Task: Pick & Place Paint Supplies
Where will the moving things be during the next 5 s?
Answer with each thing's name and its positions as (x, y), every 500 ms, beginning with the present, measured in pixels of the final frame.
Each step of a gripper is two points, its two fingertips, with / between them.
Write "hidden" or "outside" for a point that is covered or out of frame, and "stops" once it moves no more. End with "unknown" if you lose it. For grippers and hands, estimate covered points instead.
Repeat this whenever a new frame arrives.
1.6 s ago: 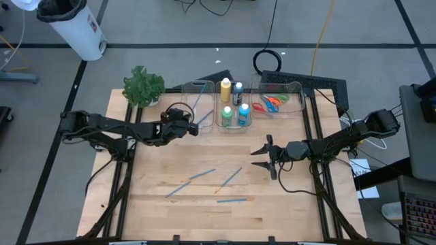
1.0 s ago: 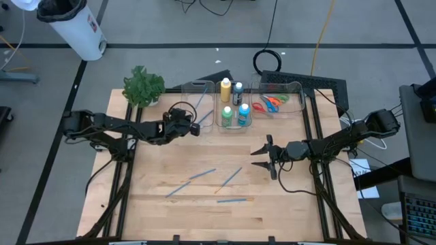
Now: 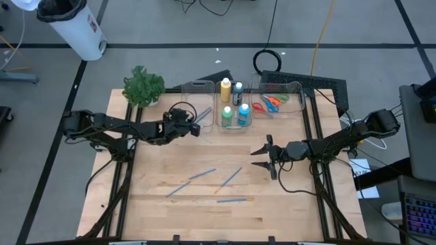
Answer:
blue paintbrush: (198, 176) (198, 176) (198, 176) (198, 176) (198, 176) (198, 176) (197, 168) (195, 161) stops
robot's left gripper: (189, 115)/(194, 117) (194, 115)/(201, 119) (210, 126)/(214, 132) (214, 152)/(214, 163) (197, 181)/(196, 192) (192, 184)/(193, 194) (194, 175)/(195, 184) (198, 169)/(200, 179) (184, 158)/(187, 168) (177, 154)/(180, 163) (175, 155)/(178, 164)

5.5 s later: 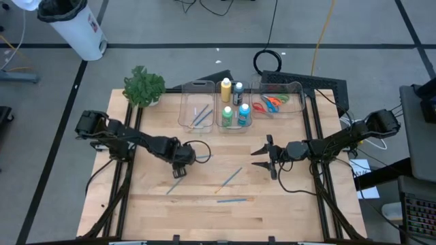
blue paintbrush: (194, 159) (194, 159) (193, 158) (192, 156) (199, 161) (212, 170) (207, 177) (198, 194) (193, 203) (195, 200) (200, 193)
robot's left gripper: (176, 158)/(177, 164) (175, 159)/(176, 162) (179, 160)/(179, 161) (181, 159)/(181, 160) (187, 164)/(187, 164) (202, 173)/(202, 173) (207, 175)/(207, 176) (199, 195)/(199, 195) (193, 206)/(193, 206) (196, 202)/(196, 202) (200, 195)/(200, 195)

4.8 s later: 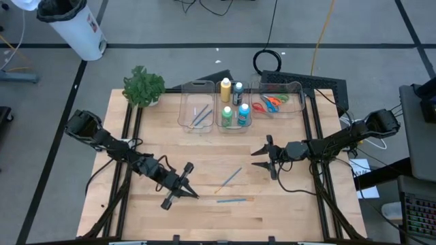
blue paintbrush: (198, 197) (203, 187) (207, 179) (208, 174) (208, 171) (208, 168) (208, 162) (208, 158) (208, 155) (214, 162) (207, 147)
robot's left gripper: (198, 199)/(198, 199) (204, 187)/(204, 187) (206, 180)/(206, 180) (207, 175)/(207, 175) (207, 173)/(207, 173) (208, 170)/(208, 170) (208, 167)/(208, 167) (206, 160)/(206, 160) (206, 157)/(206, 157) (205, 159)/(205, 160) (197, 146)/(197, 146)

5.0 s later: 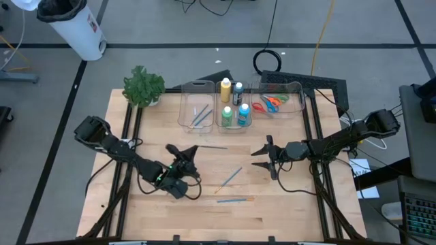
blue paintbrush: (207, 147) (206, 144) (209, 146) (217, 155) (211, 162) (207, 136) (195, 106) (195, 115) stops
robot's left gripper: (197, 146)/(197, 146) (195, 144)/(195, 144) (200, 148)/(200, 148) (213, 154)/(213, 155) (204, 191)/(204, 191) (204, 135)/(204, 135) (193, 114)/(193, 114) (191, 114)/(195, 117) (197, 161)/(198, 170) (192, 167)/(195, 175) (188, 167)/(189, 169)

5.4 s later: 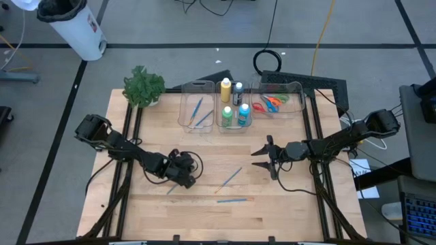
blue paintbrush: (179, 182) (202, 165) (213, 153) (215, 155) (215, 156) (217, 156) (224, 156) (228, 157) (229, 158) (225, 151) (217, 138)
robot's left gripper: (189, 167)/(189, 167) (208, 162)/(208, 162) (215, 150)/(215, 150) (215, 151)/(215, 151) (215, 152)/(215, 152) (215, 152)/(215, 152) (214, 155)/(215, 159) (221, 150)/(223, 162) (230, 154)/(230, 162) (227, 151)/(227, 152) (217, 137)/(217, 137)
robot's right gripper: (252, 163)/(251, 156) (252, 163)/(251, 156) (245, 164)/(244, 156) (218, 168)/(219, 155) (212, 162)/(212, 154) (215, 163)/(215, 163) (232, 153)/(232, 153) (230, 157)/(230, 157) (230, 159)/(230, 159) (236, 155)/(236, 152) (242, 152)/(244, 145)

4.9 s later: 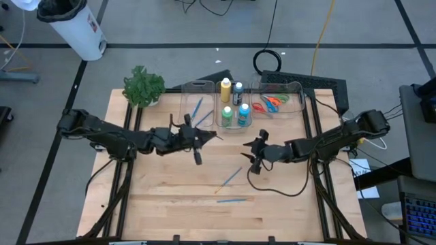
blue paintbrush: (217, 136) (215, 143) (212, 144) (203, 120) (196, 113) (198, 113) (200, 114) (202, 116) stops
robot's left gripper: (217, 133)/(217, 134) (201, 179)/(201, 179) (209, 134)/(209, 134) (202, 114)/(202, 114) (193, 102)/(194, 103) (195, 108)/(196, 109) (195, 106)/(197, 108) (206, 113)/(208, 115) (222, 142)/(223, 150) (223, 175)/(223, 187) (217, 177)/(220, 188)
robot's right gripper: (241, 153)/(243, 145) (245, 149)/(247, 142) (245, 149)/(247, 142) (243, 142)/(246, 135) (242, 131)/(244, 125) (243, 132)/(244, 126) (243, 132)/(244, 127) (242, 145)/(243, 137) (246, 169)/(244, 159) (249, 178)/(246, 168) (249, 178)/(246, 168)

